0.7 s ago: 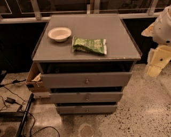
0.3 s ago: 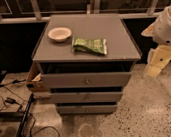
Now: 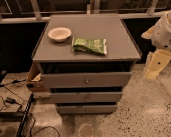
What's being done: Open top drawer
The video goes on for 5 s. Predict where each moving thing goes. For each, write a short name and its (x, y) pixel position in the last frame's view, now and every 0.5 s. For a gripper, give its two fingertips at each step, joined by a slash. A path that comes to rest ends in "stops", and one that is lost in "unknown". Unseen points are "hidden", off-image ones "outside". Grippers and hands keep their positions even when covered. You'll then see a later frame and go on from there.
white robot gripper with yellow fingers: (142, 36)/(147, 80) (133, 45)/(136, 87) (125, 54)/(125, 94) (117, 61)/(116, 98) (113, 67)/(112, 101) (115, 67)/(113, 101) (114, 67)/(112, 100) (112, 68)/(110, 99) (109, 68)/(108, 97) (106, 68)/(106, 95) (105, 68)/(105, 95)

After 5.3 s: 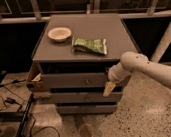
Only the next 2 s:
gray top drawer: (86, 75) (86, 77) (86, 79) (86, 82) (87, 88)
white robot gripper with yellow fingers: (105, 68)/(105, 96) (106, 71)/(107, 98) (106, 74)/(110, 101) (108, 78)/(115, 105) (108, 86)/(121, 111)

